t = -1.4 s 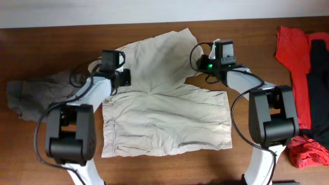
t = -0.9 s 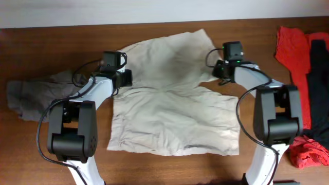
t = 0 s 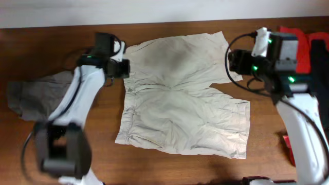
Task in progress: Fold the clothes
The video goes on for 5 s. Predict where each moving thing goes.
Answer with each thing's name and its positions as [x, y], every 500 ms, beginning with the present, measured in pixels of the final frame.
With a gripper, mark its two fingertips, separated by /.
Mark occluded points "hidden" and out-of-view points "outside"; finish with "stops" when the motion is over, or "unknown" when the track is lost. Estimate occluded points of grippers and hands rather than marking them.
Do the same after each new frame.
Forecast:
robot's left gripper: [121, 69]/[128, 69] [92, 72]/[109, 72] [99, 100]/[111, 100] [112, 131]/[127, 127] [117, 140]/[132, 135] [119, 145]/[134, 139] [125, 142]/[128, 141] [125, 143]/[131, 140] [124, 144]/[134, 140] [126, 144]/[131, 142] [128, 142]/[128, 142]
robot's right gripper: [229, 55]/[248, 57] [235, 82]/[258, 86] [234, 103]/[258, 111] [225, 128]/[248, 141] [221, 148]/[242, 163] [219, 144]/[238, 160] [225, 147]/[233, 154] [221, 149]/[239, 166] [230, 155]/[230, 156] [231, 146]/[231, 146] [234, 133]/[234, 133]

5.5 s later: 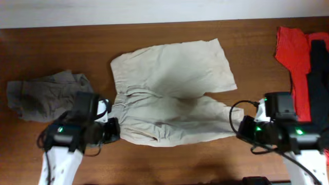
beige shorts: [171, 96] [168, 102] [173, 97] [169, 94] [169, 94] [169, 94] [169, 94] [169, 94] [166, 94] [155, 92] [155, 93]
robot's left gripper: [117, 132]/[118, 131] [106, 121]/[107, 121] [112, 96]/[113, 96] [92, 85]/[112, 82] [123, 76]/[123, 76] [124, 84]/[124, 84] [109, 74]/[122, 77] [103, 79]/[117, 81] [115, 82]/[115, 82] [100, 85]/[100, 85] [101, 90]/[102, 90]
robot's right gripper: [239, 131]/[239, 131] [251, 120]/[251, 120] [229, 68]/[229, 68] [217, 52]/[234, 57] [216, 77]/[217, 77] [211, 91]/[213, 92] [207, 90]/[217, 92] [207, 90]/[217, 92] [208, 91]/[218, 92] [208, 85]/[217, 87] [198, 64]/[199, 65]

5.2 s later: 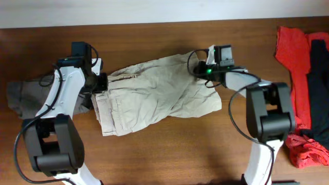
beige shorts: [155, 94] [164, 90] [164, 90] [164, 90] [164, 90] [164, 90] [164, 90] [164, 90] [166, 94] [169, 97] [173, 99]
robot's left gripper: [101, 90]/[102, 90] [103, 82]/[103, 82] [102, 80]/[115, 80] [119, 84]/[121, 84] [119, 89]/[122, 90] [109, 77]/[116, 78] [135, 81]/[135, 81] [140, 92]/[141, 92] [130, 89]/[133, 90] [128, 79]/[132, 81] [124, 76]/[130, 77]
robot's right gripper: [194, 70]/[195, 70] [212, 73]/[212, 73] [232, 73]/[241, 76] [210, 103]/[214, 104] [226, 111]/[226, 111] [242, 114]/[243, 114] [204, 87]/[204, 87] [200, 103]/[200, 103] [219, 110]/[220, 110] [239, 116]/[239, 116] [221, 91]/[221, 91]

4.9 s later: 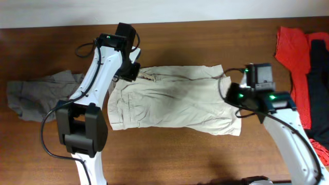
beige shorts: [173, 99] [172, 99] [170, 98] [179, 102] [179, 102] [179, 102] [186, 101] [184, 100] [173, 100] [178, 101] [183, 102]
robot's left gripper: [125, 77]/[131, 79] [119, 85]/[123, 87] [108, 84]/[116, 85] [84, 70]/[97, 71] [100, 102]/[116, 99] [112, 112]/[130, 107] [126, 107]/[139, 104] [128, 109]/[129, 109] [114, 84]/[115, 84] [158, 98]/[159, 99] [176, 108]/[177, 109]
robot's right gripper: [229, 93]/[229, 93] [210, 101]/[210, 101] [218, 105]/[218, 105] [219, 101]/[238, 106] [219, 95]/[242, 101] [219, 97]/[242, 102] [219, 98]/[242, 102] [219, 99]/[241, 103] [220, 99]/[241, 103] [237, 94]/[254, 107] [249, 92]/[263, 109]

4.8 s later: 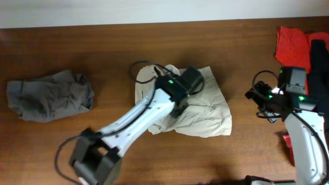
beige shorts: [182, 102] [183, 103] [184, 103] [184, 103] [184, 103] [179, 101] [170, 97] [170, 97] [170, 97] [186, 96] [202, 96]
robot's left gripper: [167, 103]/[167, 104] [175, 107]/[188, 118] [173, 73]/[196, 91] [145, 68]/[145, 68] [161, 86]/[161, 86] [155, 87]/[155, 87] [145, 73]/[145, 73] [135, 76]/[135, 76] [124, 76]/[124, 76] stops
robot's right gripper: [247, 93]/[262, 108] [248, 93]/[262, 108] [240, 92]/[255, 102] [192, 90]/[194, 90] [174, 112]/[174, 112] [195, 117]/[195, 117] [209, 98]/[224, 102] [210, 102]/[224, 105] [196, 100]/[206, 101] [205, 102]/[205, 102] [221, 90]/[222, 90]

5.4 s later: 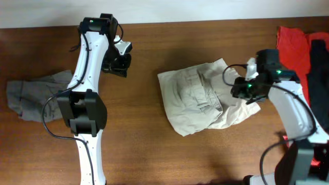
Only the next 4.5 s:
beige shorts: [204, 97] [206, 98] [206, 98] [208, 102] [207, 104] [209, 106] [212, 108] stops
robot's left gripper: [126, 75]/[127, 76] [127, 74]/[127, 74] [136, 74]/[137, 74] [135, 76]/[136, 76] [131, 76]/[131, 76] [128, 66]/[129, 66] [175, 77]/[175, 77] [181, 92]/[182, 92] [166, 94]/[170, 95] [178, 101]/[184, 101]
robot's right gripper: [232, 92]/[241, 94] [230, 90]/[248, 96] [224, 85]/[234, 87] [228, 96]/[228, 96] [219, 89]/[219, 89] [210, 96]/[210, 96] [235, 92]/[254, 98] [224, 95]/[236, 98] [204, 102]/[205, 102] [203, 106]/[203, 106]

